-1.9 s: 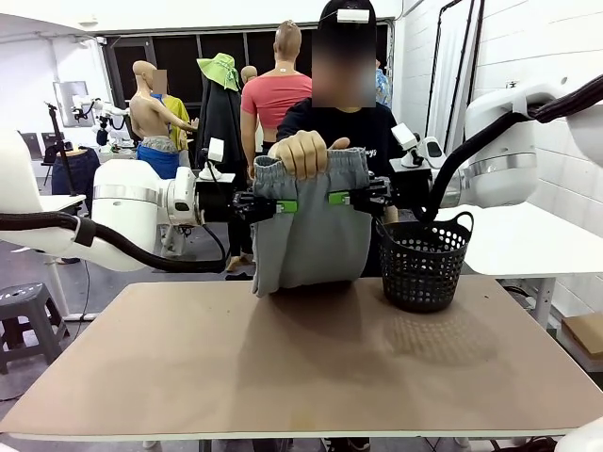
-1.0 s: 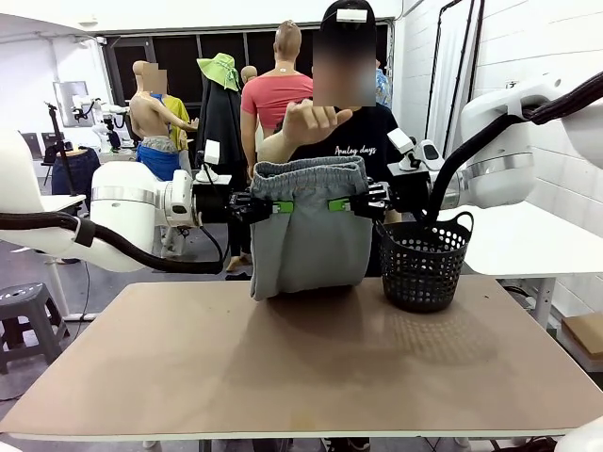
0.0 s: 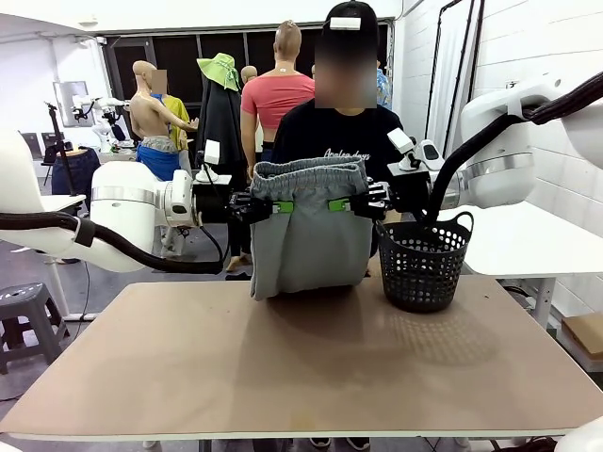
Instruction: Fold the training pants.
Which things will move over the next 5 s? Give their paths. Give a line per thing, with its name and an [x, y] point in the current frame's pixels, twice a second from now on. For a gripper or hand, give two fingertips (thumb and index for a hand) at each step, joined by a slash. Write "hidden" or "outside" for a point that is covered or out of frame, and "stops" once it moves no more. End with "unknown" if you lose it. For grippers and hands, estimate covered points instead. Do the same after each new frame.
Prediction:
gray training pants: [310, 227] [310, 227] [311, 228] [311, 231] [312, 234] [312, 235] stops

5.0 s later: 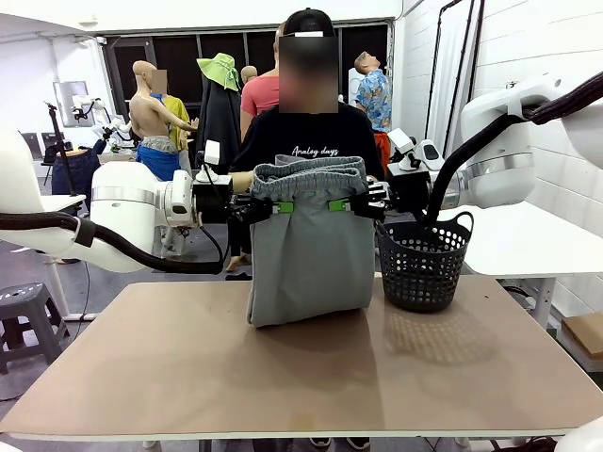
gray training pants: [311, 239] [311, 238] [311, 240] [312, 239] [311, 245] [311, 250] stops
hand on the left: outside [290, 156]/[285, 164] [285, 157]/[288, 162] [271, 152]/[277, 156] [264, 148]/[271, 158] [261, 154]/[266, 164] [261, 158]/[266, 166] [278, 160]/[284, 148] [279, 149]/[321, 146] [301, 161]/[327, 166] [299, 161]/[320, 166]
hand on the right: outside [347, 162]/[351, 169] [358, 159]/[354, 164] [355, 151]/[347, 157] [354, 147]/[353, 156] [348, 154]/[345, 161] [344, 165]/[337, 179] [343, 166]/[337, 173] [342, 167]/[337, 182] stops

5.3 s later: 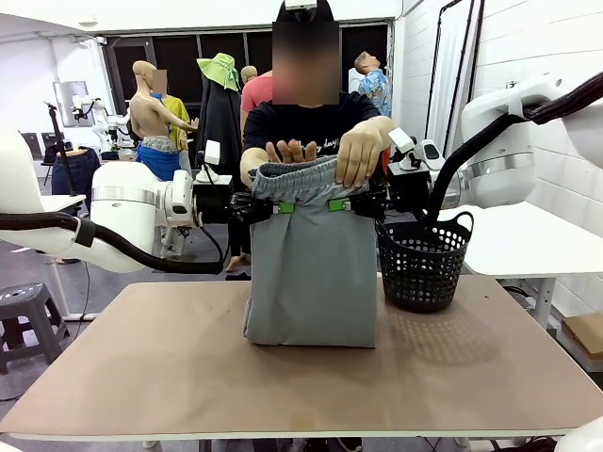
hand on the left: [269, 144]/[312, 146] [272, 142]/[281, 151] [285, 147]/[311, 161] [304, 165]/[336, 173] [323, 173]/[330, 185] stops

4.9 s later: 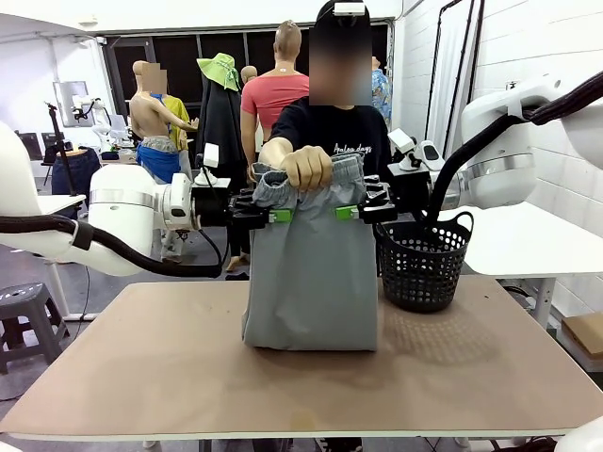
robot's left gripper: [292, 215]/[292, 203] [283, 219]/[284, 200] [276, 222]/[275, 203] [269, 224]/[266, 206] [266, 226]/[261, 208] [262, 226]/[256, 208] [261, 227]/[254, 209] [263, 228]/[258, 210] [268, 232]/[263, 213] [273, 236]/[269, 216] [278, 234]/[274, 215]
robot's right gripper: [329, 197]/[334, 213] [332, 195]/[339, 214] [338, 199]/[343, 217] [353, 203]/[358, 220] [367, 201]/[369, 219] [367, 198]/[366, 215] [359, 204]/[359, 220] [353, 211]/[355, 225] [355, 215]/[361, 228] [349, 211]/[352, 226] [340, 214]/[342, 229]

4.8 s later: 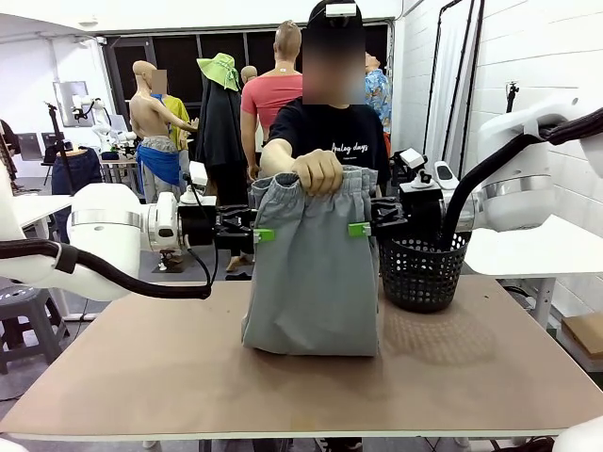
hand on the left: [333, 177]/[336, 189] [334, 175]/[339, 187] [334, 174]/[339, 187] [333, 176]/[337, 188] [333, 178]/[338, 191] [333, 179]/[337, 191] [332, 181]/[336, 193] [334, 180]/[340, 193] [350, 162]/[352, 158] [365, 144]/[364, 122] outside
robot's left gripper: [275, 235]/[272, 215] [282, 231]/[277, 214] [293, 231]/[288, 214] [299, 228]/[295, 210] [302, 222]/[296, 207] [301, 215]/[297, 207] [302, 222]/[302, 220] stops
robot's right gripper: [344, 215]/[347, 230] [337, 211]/[336, 225] [337, 211]/[335, 225] [334, 208]/[332, 221] [332, 210]/[332, 223] [331, 216]/[331, 222] [330, 220]/[330, 221] stops

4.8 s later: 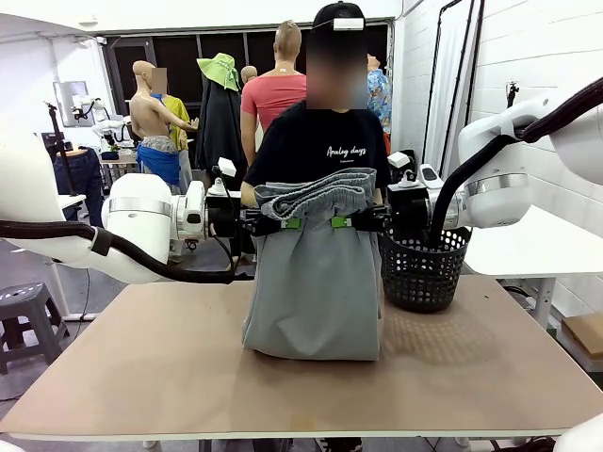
gray training pants: [314, 266] [314, 266] [314, 266] [314, 266] [314, 266] [313, 266] [313, 265] [312, 265] [304, 253] [299, 240] [299, 239]
black perforated basket: [423, 263] [423, 263] [423, 263] [423, 263] [423, 263] [421, 256] [418, 244] [414, 232] [433, 209] [469, 205] [478, 210]
hand on the left: outside outside outside outside outside outside outside [415, 212]/[427, 220] [434, 197]/[447, 203] [476, 185]/[488, 192] [490, 189]/[500, 199]
robot's left gripper: [301, 222]/[300, 221] [301, 222]/[300, 221] [301, 222]/[300, 221] [301, 222]/[300, 221] [301, 222]/[300, 221] [301, 222]/[300, 221] [301, 222]/[300, 221] [300, 222]/[300, 221] [290, 198]/[290, 197] [284, 174]/[284, 173] [285, 179]/[285, 178]
robot's right gripper: [330, 221]/[331, 222] [330, 221]/[331, 222] [330, 221]/[331, 222] [330, 221]/[331, 222] [330, 221]/[331, 222] [330, 221]/[331, 222] [330, 221]/[331, 222] [330, 221]/[330, 222] [320, 199]/[321, 201] [313, 177]/[313, 178] [314, 180]/[315, 181]

